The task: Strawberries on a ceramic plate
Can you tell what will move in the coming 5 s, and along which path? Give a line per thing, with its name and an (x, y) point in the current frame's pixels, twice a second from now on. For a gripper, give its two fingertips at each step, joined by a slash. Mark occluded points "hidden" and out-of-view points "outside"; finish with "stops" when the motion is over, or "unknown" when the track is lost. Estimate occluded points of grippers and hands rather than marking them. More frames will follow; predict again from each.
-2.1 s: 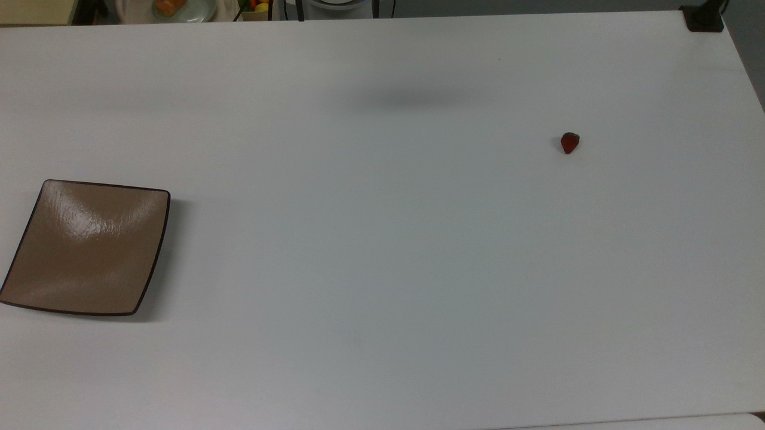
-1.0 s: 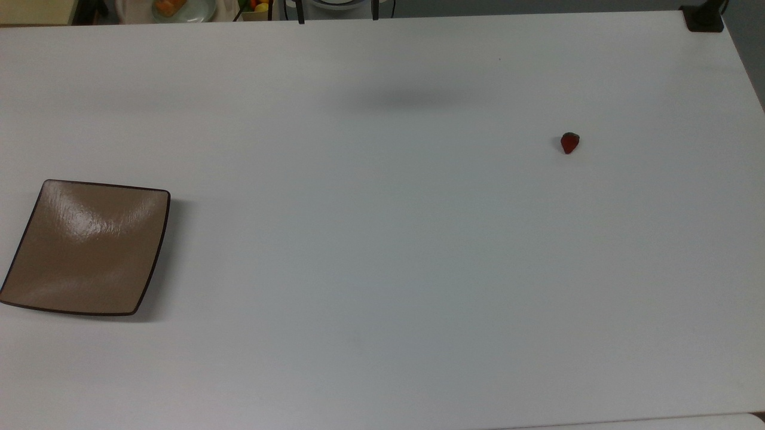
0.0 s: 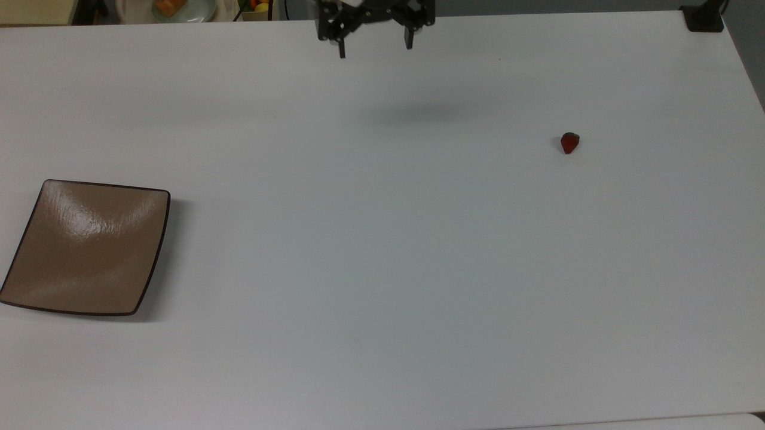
gripper: (344, 53)/(405, 45) (376, 88)/(433, 77) (398, 107)/(451, 94) (442, 96)/(493, 83) (507, 86)/(561, 79) (541, 107)/(593, 102) (541, 128)/(591, 122) (545, 142)/(593, 134) (552, 146)/(586, 140) (560, 146)/(577, 143) (554, 151)/(571, 148)

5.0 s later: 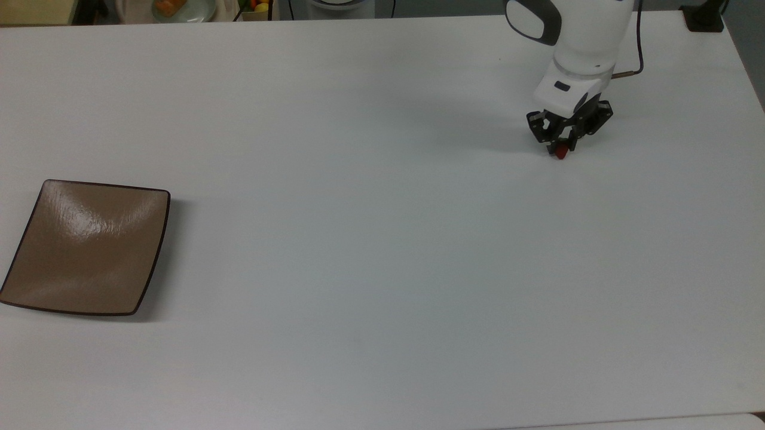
red strawberry: (561, 149) (544, 144) (511, 108) (457, 65) (389, 41) (306, 44) (218, 81) (138, 137) (103, 191) (80, 222) (60, 240)
gripper: (554, 152)/(570, 149) (538, 149)/(556, 147) (505, 112)/(524, 112) (451, 65)/(473, 64) (377, 43)/(399, 39) (296, 45)/(319, 41) (205, 80)/(228, 78) (126, 139)/(149, 140) (95, 192)/(116, 195) (72, 219)/(93, 224) (42, 236)/(63, 242)

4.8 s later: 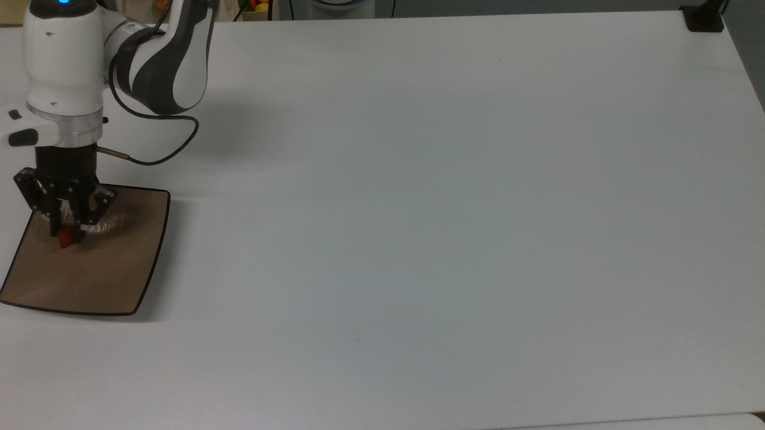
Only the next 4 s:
red strawberry: (66, 235) (52, 248) (91, 260) stops
gripper: (59, 233)/(79, 238) (40, 244)/(61, 251) (49, 246)/(88, 257) (57, 223)/(117, 236) (135, 107)/(198, 104) outside outside outside (265, 32)/(331, 27)

